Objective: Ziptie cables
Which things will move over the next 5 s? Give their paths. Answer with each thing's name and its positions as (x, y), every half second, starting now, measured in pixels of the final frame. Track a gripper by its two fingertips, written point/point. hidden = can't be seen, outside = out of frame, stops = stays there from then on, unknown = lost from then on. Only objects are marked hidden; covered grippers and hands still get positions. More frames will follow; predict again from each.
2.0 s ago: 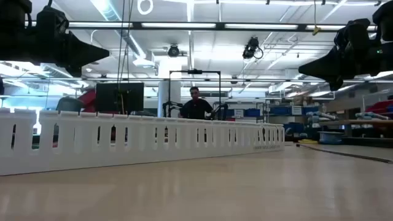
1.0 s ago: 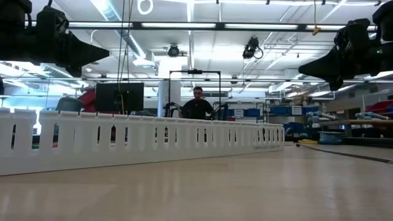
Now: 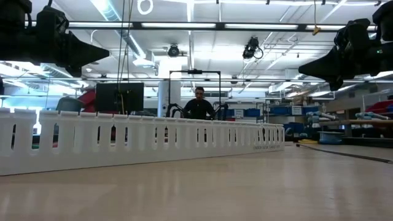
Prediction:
black zip tie: (345, 154) (345, 154) (345, 154) (345, 154) (345, 154) (345, 154) (345, 154) (345, 154) (345, 154) (345, 154) (325, 155)
robot's left gripper: (109, 54)/(109, 53) (109, 54)/(109, 53) (109, 53)/(109, 53) (109, 47)/(109, 47) (135, 82)/(135, 81) (199, 81)/(201, 80) (265, 90)/(276, 87) (302, 110)/(316, 106) (304, 141)/(319, 140) (332, 126)/(335, 126) (329, 164)/(330, 164)

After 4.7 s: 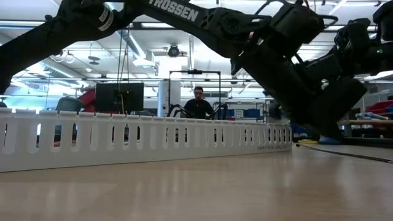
black zip tie: (345, 154) (311, 155) (278, 156) (252, 155) (244, 155) (244, 155) (244, 155) (244, 155) (244, 155) (248, 154) (259, 152)
white slotted cable raceway: (146, 139) (144, 140) (142, 140) (139, 141) (138, 141) (125, 139) (112, 138) (105, 138) stops
robot's left gripper: (339, 137)/(339, 137) (322, 170)/(322, 170) (276, 176)/(276, 176) (253, 177)/(253, 177) (249, 173)/(249, 173) (263, 122)/(263, 122) (218, 139)/(218, 139) (209, 132)/(209, 132) (252, 124)/(253, 124) (268, 118)/(271, 117) (273, 121)/(283, 118)

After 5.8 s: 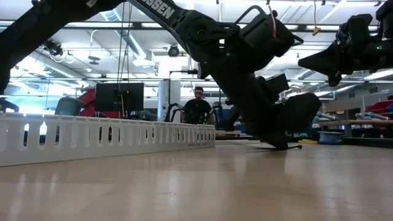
black zip tie: (275, 148) (228, 120) (193, 99) (174, 92) (162, 95) (159, 96) (160, 97) (163, 103) (165, 106) (168, 106) (170, 106)
robot's left gripper: (282, 153)/(283, 153) (265, 116)/(265, 116) (231, 94)/(231, 94) (194, 68)/(194, 68) (173, 79)/(173, 79) (174, 60)/(174, 60) (176, 74)/(176, 74) (170, 82)/(170, 82) (163, 84)/(163, 84) (160, 86)/(160, 86) (164, 83)/(164, 83)
robot's right gripper: (300, 62)/(300, 62) (300, 61)/(300, 62) (300, 61)/(300, 62) (300, 61)/(300, 61) (300, 61)/(300, 61) (300, 61)/(300, 61) (295, 81)/(295, 81) (242, 98)/(242, 98) (183, 83)/(183, 83) (166, 74)/(169, 78) (168, 82)/(168, 82)

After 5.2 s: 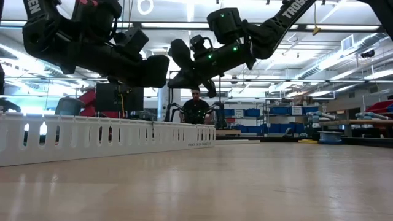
black zip tie: (171, 106) (180, 108) (183, 106) (184, 104) (183, 104) (181, 104) (177, 105) (178, 104) (183, 104) stops
robot's left gripper: (164, 83)/(166, 83) (162, 87)/(166, 84) (174, 80)/(175, 76) (177, 79)/(178, 75) (186, 72)/(187, 67) (186, 71)/(186, 71) (183, 79)/(183, 79) (182, 77)/(182, 77) (190, 70)/(190, 70) (190, 71)/(190, 71) (190, 66)/(190, 66)
robot's right gripper: (168, 83)/(168, 83) (178, 83)/(178, 83) (177, 70)/(177, 70) (174, 66)/(174, 66) (173, 61)/(173, 61) (173, 63)/(173, 63) (178, 71)/(180, 78) (182, 83)/(184, 89) (180, 78)/(181, 83) (181, 84)/(181, 84) (181, 86)/(181, 86)

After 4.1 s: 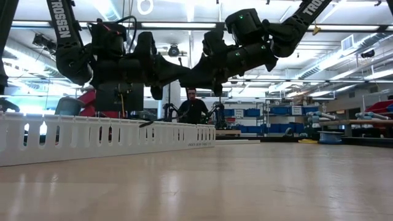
robot's left gripper: (190, 71)/(190, 71) (190, 71)/(190, 71) (189, 66)/(189, 66) (189, 66)/(189, 63) (187, 65)/(187, 61) (174, 67)/(173, 63) (182, 64)/(181, 60) (185, 62)/(184, 57) (185, 71)/(184, 67) (185, 80)/(185, 77) (185, 77)/(184, 74)
robot's right gripper: (180, 79)/(181, 82) (180, 84)/(180, 84) (181, 86)/(181, 86) (182, 90)/(182, 90) (181, 89)/(181, 89) (181, 88)/(181, 88) stops

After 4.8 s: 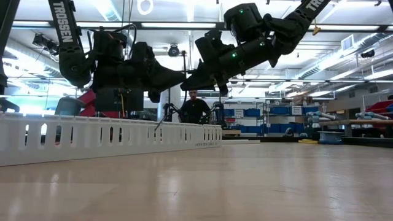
robot's left gripper: (185, 79)/(185, 76) (185, 72)/(184, 68) (192, 64)/(191, 60) (191, 64)/(190, 60) (186, 62)/(185, 58) (188, 61)/(187, 57) (188, 60)/(188, 60) (188, 68)/(188, 68) (188, 69)/(188, 69) (188, 70)/(188, 70) (192, 65)/(192, 65)
robot's right gripper: (181, 86)/(181, 86) (181, 86)/(181, 86) (180, 85)/(180, 85) (180, 85)/(180, 85) (180, 84)/(180, 84) (180, 84)/(180, 84) (180, 84)/(180, 84) (193, 83)/(194, 86) (209, 81)/(208, 80) (199, 85)/(196, 80) (193, 80)/(187, 70)

